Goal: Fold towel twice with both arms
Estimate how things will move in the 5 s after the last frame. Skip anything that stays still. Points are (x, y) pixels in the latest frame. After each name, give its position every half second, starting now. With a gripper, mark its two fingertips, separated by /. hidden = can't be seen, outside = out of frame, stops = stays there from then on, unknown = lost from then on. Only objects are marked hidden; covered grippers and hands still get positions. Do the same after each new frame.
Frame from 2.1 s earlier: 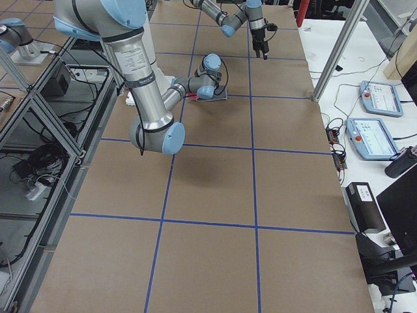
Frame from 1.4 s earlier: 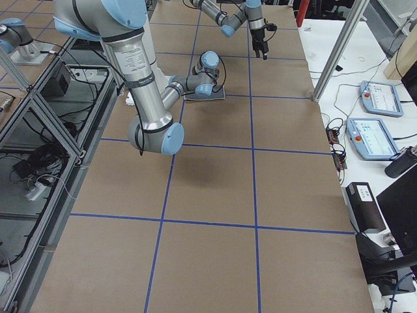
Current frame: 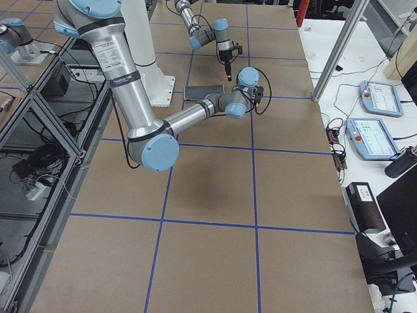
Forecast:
grey and pink towel: (205, 93) (205, 93) (205, 93) (205, 93) (205, 93) (205, 93) (207, 94) (214, 96) (228, 97) (237, 97) (239, 97)
robot's left gripper: (230, 75)/(230, 79) (226, 79)/(225, 82) (223, 81)/(222, 84) (221, 83)/(221, 86) (221, 84)/(220, 86) (220, 85)/(220, 85) (222, 87)/(222, 87) (232, 89)/(232, 90) (247, 89)/(247, 89) (256, 86)/(256, 86) (257, 82)/(259, 86)

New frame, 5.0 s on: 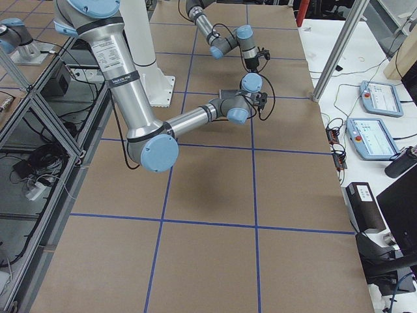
robot's left gripper: (257, 83)/(259, 86) (253, 79)/(256, 84) (241, 76)/(249, 78) (226, 82)/(235, 84) (222, 85)/(230, 87) (220, 86)/(227, 88) (218, 88)/(225, 90) (219, 89)/(224, 91) (219, 89)/(224, 91) (222, 90)/(222, 90) (223, 87)/(223, 87)

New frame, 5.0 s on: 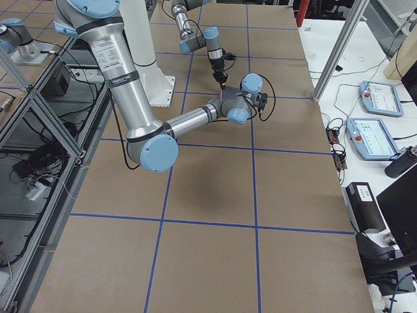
grey and pink towel: (239, 96) (239, 95) (239, 95) (241, 94) (243, 94) (246, 93) hidden hidden (251, 95) stops
robot's left gripper: (223, 87)/(223, 87) (222, 84)/(222, 84) (223, 84)/(223, 84) (233, 81)/(233, 81) (239, 82)/(240, 82) (245, 80)/(246, 80) (251, 83)/(251, 83) (256, 83)/(256, 83) (258, 84)/(258, 84) (259, 86)/(259, 86) (256, 86)/(264, 85)

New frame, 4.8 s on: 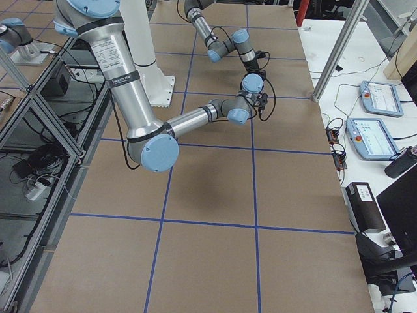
robot's left gripper: (258, 86)/(262, 86) (257, 83)/(269, 81) (264, 73)/(276, 71) (266, 54)/(278, 54) (266, 44)/(276, 44) stops
robot's right gripper: (242, 97)/(237, 113) (242, 96)/(237, 111) (242, 92)/(238, 107) (244, 82)/(241, 98) (240, 72)/(238, 86) (243, 74)/(243, 75) (247, 76)/(247, 76) (249, 80)/(249, 80) (251, 86)/(251, 86) (251, 87)/(251, 87) (258, 86)/(258, 86)

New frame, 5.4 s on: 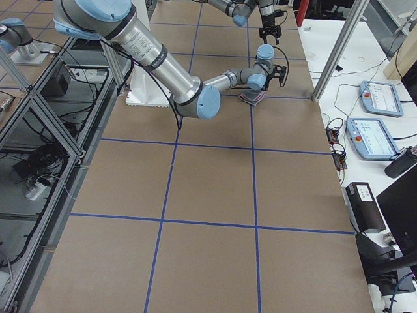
robot's left gripper: (266, 42)/(277, 42) (269, 30)/(278, 30) (267, 11)/(271, 14) stops
robot's right gripper: (267, 86)/(266, 87) (276, 84)/(274, 96) (277, 97)/(277, 112) (269, 95)/(271, 110) (263, 89)/(266, 102) (258, 84)/(260, 94) (256, 88)/(259, 95) (256, 92)/(259, 99) (255, 94)/(257, 99) (255, 95)/(256, 98) (256, 97)/(256, 97)

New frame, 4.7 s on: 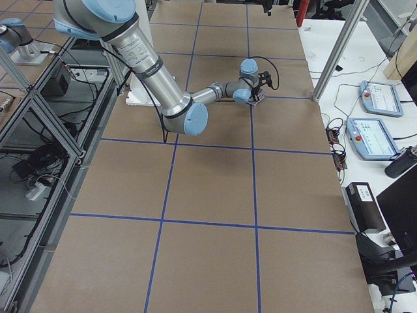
robot's right gripper: (255, 97)/(255, 97) (257, 97)/(257, 97) (260, 100)/(260, 100) (259, 96)/(261, 101) (258, 83)/(262, 95) (256, 86)/(257, 90) (252, 85)/(252, 85) (254, 83)/(254, 83) (254, 83)/(254, 83) (251, 84)/(251, 84) (256, 77)/(256, 77)

